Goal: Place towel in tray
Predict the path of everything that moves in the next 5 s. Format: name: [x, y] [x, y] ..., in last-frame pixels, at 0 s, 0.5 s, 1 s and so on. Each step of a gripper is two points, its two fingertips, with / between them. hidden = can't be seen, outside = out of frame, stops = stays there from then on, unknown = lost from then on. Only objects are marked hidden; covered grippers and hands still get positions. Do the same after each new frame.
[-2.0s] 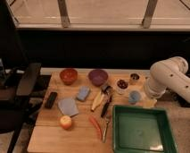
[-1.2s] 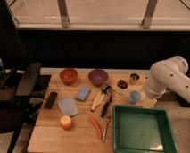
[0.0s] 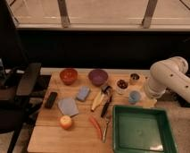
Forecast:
robot's right gripper: [145, 109]/[141, 91] [140, 101]/[133, 84] [124, 96]/[114, 80] [113, 96]/[103, 81] [113, 97]/[101, 82] [96, 102]/[84, 89] [81, 107]/[68, 97] [81, 107]/[68, 97] [77, 111]/[63, 102] [76, 116]/[63, 108] [73, 115]/[67, 112]

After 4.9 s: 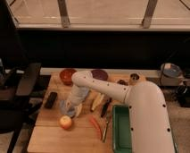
grey-blue towel: [68, 107] [69, 106] [76, 101] [90, 99] [104, 100] [110, 101] [118, 103] [124, 108] [128, 116] [131, 121] [131, 121]
robot's right gripper: [73, 116]/[66, 112] [70, 113]/[69, 113] [73, 105]/[72, 104] [88, 101]/[88, 100] [108, 104]/[107, 102] [108, 104]/[107, 102] [114, 105]/[113, 104] [127, 113]/[127, 112] [129, 122]/[128, 121] [133, 130]/[130, 121] [133, 130]/[130, 121]

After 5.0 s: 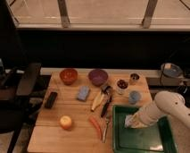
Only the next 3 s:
robot's right gripper: [133, 130]/[130, 121] [133, 130]/[130, 121] [133, 130]/[130, 120] [134, 129]/[131, 120] [133, 126]/[132, 123] [134, 130]/[130, 121] [137, 136]/[129, 115]

